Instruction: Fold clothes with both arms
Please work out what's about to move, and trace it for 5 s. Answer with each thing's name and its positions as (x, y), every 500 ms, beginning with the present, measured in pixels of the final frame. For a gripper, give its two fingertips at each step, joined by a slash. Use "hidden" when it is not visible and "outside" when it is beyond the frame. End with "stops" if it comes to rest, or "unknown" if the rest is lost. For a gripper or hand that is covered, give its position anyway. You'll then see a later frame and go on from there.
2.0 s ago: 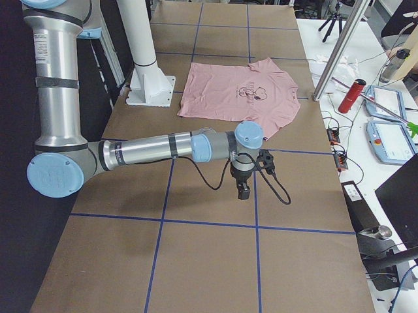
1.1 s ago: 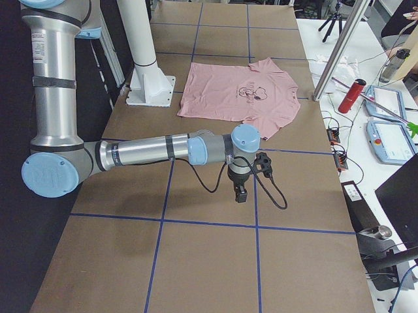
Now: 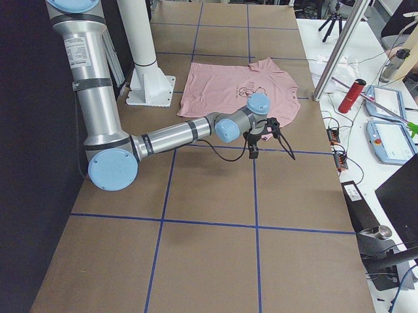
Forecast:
robot's right gripper: (248, 140)/(251, 157) (260, 127)/(261, 141) (264, 131)/(264, 141) (263, 133)/(262, 143) (267, 133)/(265, 142) (267, 135)/(266, 142) (266, 136)/(265, 140) (268, 128)/(268, 129) (265, 112)/(265, 112) (269, 105)/(269, 106) (272, 103)/(270, 110)

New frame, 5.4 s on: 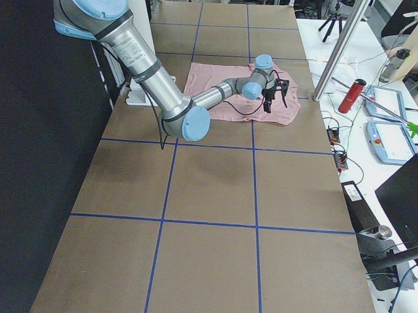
robot's left gripper: outside (247, 1)/(245, 5) (257, 29)/(257, 32) (263, 44)/(263, 47) (266, 53)/(265, 56) (268, 55)/(267, 59) (268, 58)/(267, 61) (269, 61)/(269, 61) (268, 67)/(268, 67) (270, 75)/(270, 76) (267, 75)/(267, 76)
robot's right gripper: (273, 100)/(269, 113) (277, 105)/(275, 120) (272, 128)/(267, 147) (267, 151)/(260, 171) (268, 149)/(261, 170) (269, 150)/(263, 171) (269, 151)/(262, 171) (269, 149)/(263, 169) (268, 146)/(263, 166) (266, 142)/(262, 162) (263, 133)/(259, 153)

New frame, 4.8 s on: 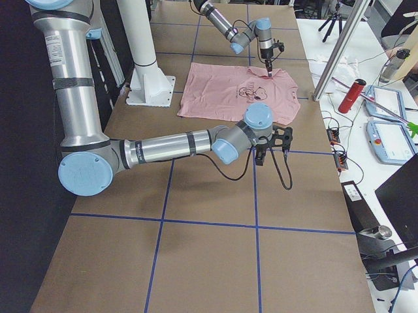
robot's left gripper: (269, 77)/(269, 77) (256, 68)/(257, 70) (246, 60)/(247, 61) stops
robot's right gripper: (265, 140)/(262, 160) (258, 118)/(252, 136) (228, 97)/(220, 111) (201, 94)/(192, 104) (191, 101)/(183, 109) (187, 106)/(179, 114) (187, 108)/(180, 115) (186, 110)/(180, 116) (183, 113)/(183, 113) stops

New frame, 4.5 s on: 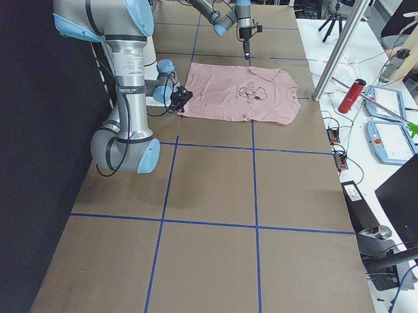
robot's left gripper: (246, 60)/(247, 61) (246, 59)/(247, 61) (234, 52)/(237, 52) (213, 52)/(215, 53) (198, 62)/(201, 65) (193, 62)/(197, 65) (192, 62)/(196, 66) (192, 63)/(196, 66) (194, 65)/(194, 65) (192, 63)/(192, 63) (186, 58)/(186, 58)

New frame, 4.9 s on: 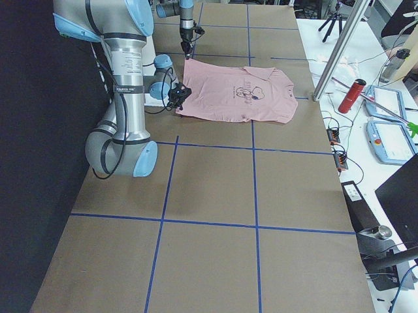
pink t-shirt: (236, 93) (240, 94) (244, 94) (249, 95) (257, 95) (260, 94) stops
robot's left gripper: (187, 59)/(187, 59) (184, 54)/(185, 54) (198, 53)/(198, 53) (229, 53)/(229, 53) (255, 56)/(255, 56) (268, 57)/(268, 57) (274, 55)/(274, 55) (274, 59)/(275, 59) (274, 59)/(276, 60) (273, 55)/(275, 56) (271, 56)/(272, 56)
robot's right gripper: (181, 110)/(181, 110) (181, 109)/(181, 109) (202, 101)/(202, 101) (236, 102)/(236, 102) (263, 107)/(263, 107) (278, 109)/(278, 109) (286, 110)/(286, 110) (288, 110)/(288, 110) (286, 106)/(286, 106) (263, 103)/(258, 109) (243, 105)/(236, 114)

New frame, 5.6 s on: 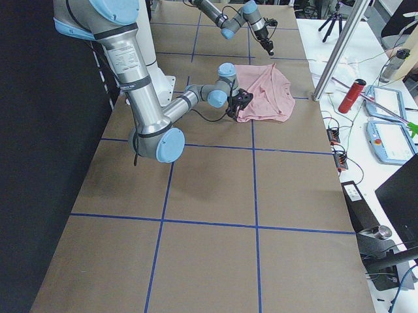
pink t-shirt: (263, 93) (255, 96) (248, 99) (236, 104) (217, 109) stops
robot's left gripper: (270, 56)/(272, 56) (270, 56)/(272, 56) (271, 55)/(272, 55) (270, 55)/(272, 55) (261, 56)/(262, 56) (240, 61)/(243, 61) (218, 71)/(221, 73) (212, 74)/(216, 77) (214, 75)/(218, 78) stops
robot's right gripper: (242, 110)/(235, 118) (242, 114)/(238, 119) (233, 113)/(233, 114) (196, 107)/(196, 107) (175, 104)/(172, 107) (198, 95)/(186, 105) (215, 97)/(205, 110) (217, 100)/(207, 112) (218, 102)/(207, 114) stops

